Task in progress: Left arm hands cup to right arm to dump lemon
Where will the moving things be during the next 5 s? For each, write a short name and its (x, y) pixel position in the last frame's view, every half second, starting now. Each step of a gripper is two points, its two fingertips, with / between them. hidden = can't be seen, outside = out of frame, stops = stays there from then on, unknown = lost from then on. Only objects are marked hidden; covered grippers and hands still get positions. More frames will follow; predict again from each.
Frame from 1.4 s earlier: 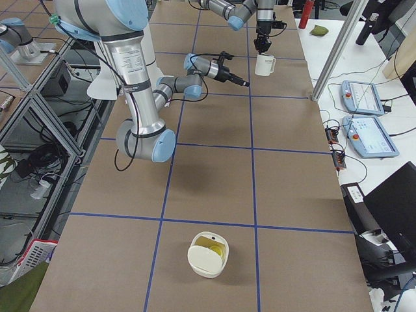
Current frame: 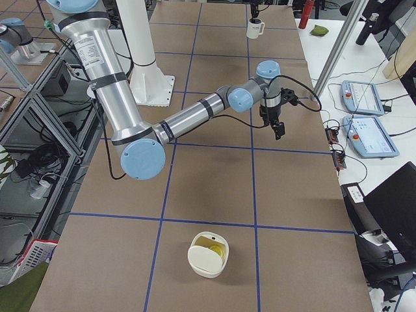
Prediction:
white mug: (255, 29) (240, 27) (237, 29) (235, 32) (232, 36) stops
robot's left gripper: (253, 28)/(253, 28) (239, 27)/(239, 27) (233, 28)/(234, 28) (232, 34)/(233, 34) (230, 33)/(230, 35) (229, 27)/(230, 32) (235, 13)/(234, 19) (237, 4)/(236, 9) (238, 2)/(236, 7) stops
robot's right gripper: (267, 127)/(278, 139) (255, 145)/(265, 160) (250, 149)/(259, 164) (249, 149)/(259, 165) (248, 152)/(257, 168) (243, 162)/(251, 178) (245, 167)/(251, 187) (237, 177)/(241, 198) (230, 181)/(233, 203) (228, 187)/(230, 210) (220, 200)/(222, 224)

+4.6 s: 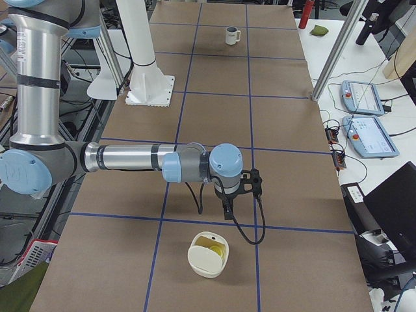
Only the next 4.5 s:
robot's right gripper: (226, 190)/(228, 214) (219, 202)/(221, 226) (224, 204)/(226, 229) (231, 203)/(233, 228) (232, 197)/(234, 222) (234, 191)/(235, 215) (232, 187)/(233, 211) (231, 189)/(232, 213) (230, 191)/(231, 215) (231, 199)/(233, 223)

